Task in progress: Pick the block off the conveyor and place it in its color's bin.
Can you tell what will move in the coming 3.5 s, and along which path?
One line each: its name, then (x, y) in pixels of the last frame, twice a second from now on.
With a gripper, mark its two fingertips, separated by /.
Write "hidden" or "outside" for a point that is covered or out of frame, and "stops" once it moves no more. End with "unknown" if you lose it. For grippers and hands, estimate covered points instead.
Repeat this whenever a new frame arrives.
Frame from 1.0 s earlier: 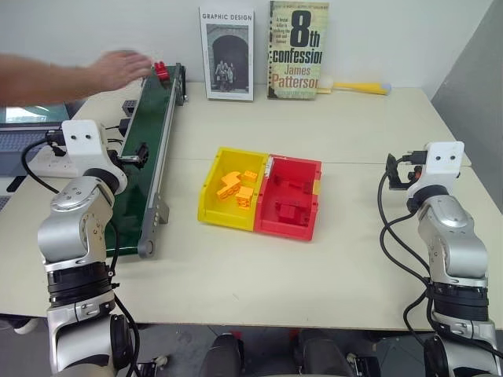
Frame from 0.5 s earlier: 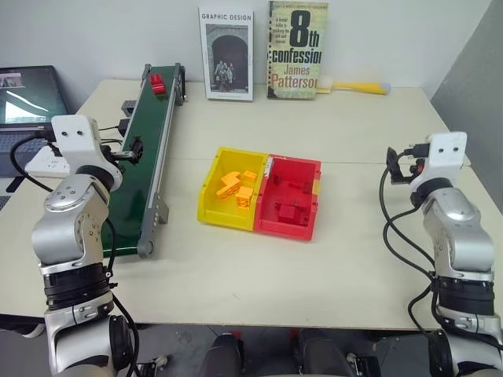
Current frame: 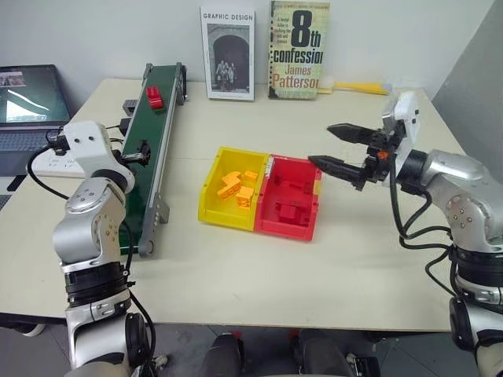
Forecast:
red toy block: (155, 98) (150, 115) (143, 134) (138, 155) (135, 159) (270, 142) (283, 175) (288, 188)
left gripper: (105, 163)/(142, 161) (114, 163)/(151, 162) (121, 162)/(155, 162) (124, 162)/(151, 161) (126, 163)/(145, 160) (268, 131)/(286, 142) (287, 146)/(305, 169) (284, 151)/(301, 177)
right gripper: (327, 128)/(307, 158) (306, 133)/(291, 165) (298, 136)/(283, 170) (300, 141)/(286, 174) (303, 137)/(288, 170) (337, 161)/(317, 192) (344, 169)/(322, 200) (346, 170)/(324, 200)

